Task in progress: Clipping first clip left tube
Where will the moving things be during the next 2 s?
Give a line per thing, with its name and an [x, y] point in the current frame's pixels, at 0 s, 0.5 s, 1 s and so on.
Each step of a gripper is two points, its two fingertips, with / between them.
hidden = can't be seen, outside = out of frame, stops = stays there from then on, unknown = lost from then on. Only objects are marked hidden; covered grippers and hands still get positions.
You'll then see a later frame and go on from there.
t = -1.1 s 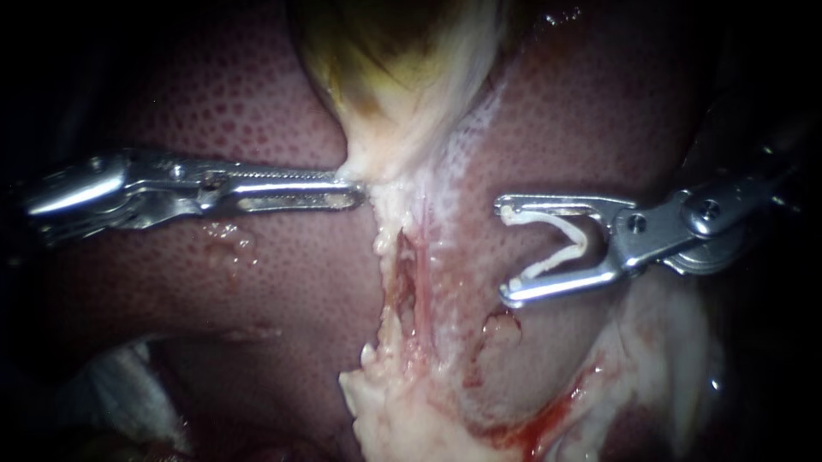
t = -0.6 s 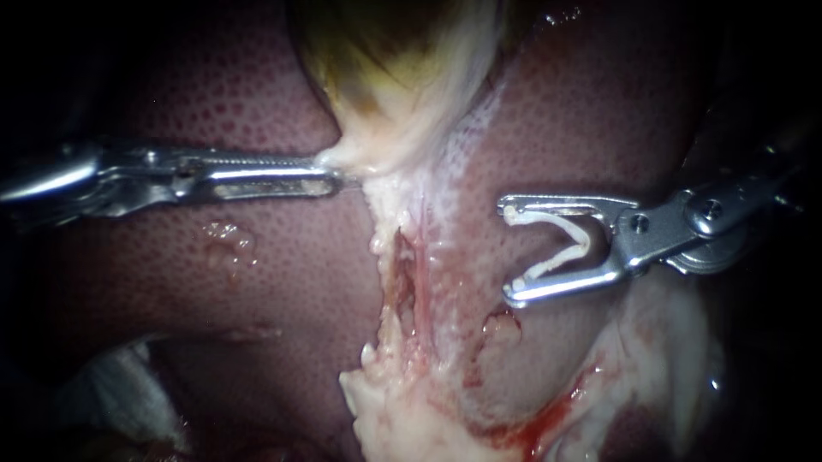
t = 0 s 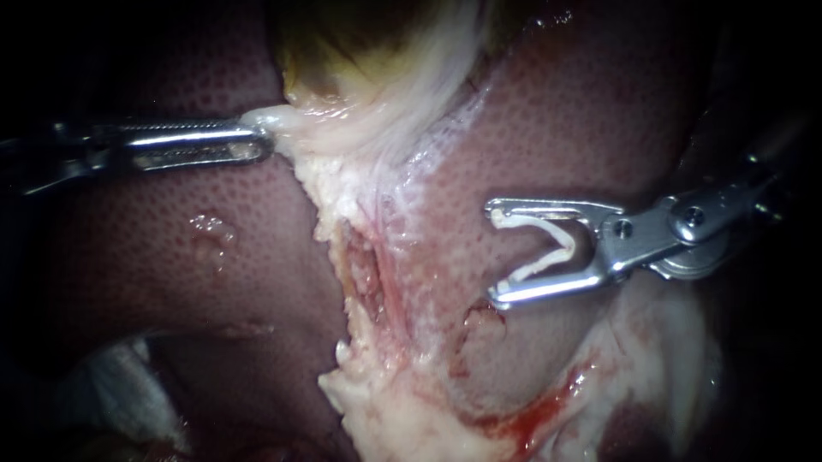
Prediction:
white surgical clip: [534, 248] [429, 290] [366, 314] [357, 319] [348, 324]
right gripper: [487, 210]/[491, 299] [392, 257]/[389, 331] [334, 287]/[331, 357] [323, 304]/[321, 349] [311, 320]/[310, 342]

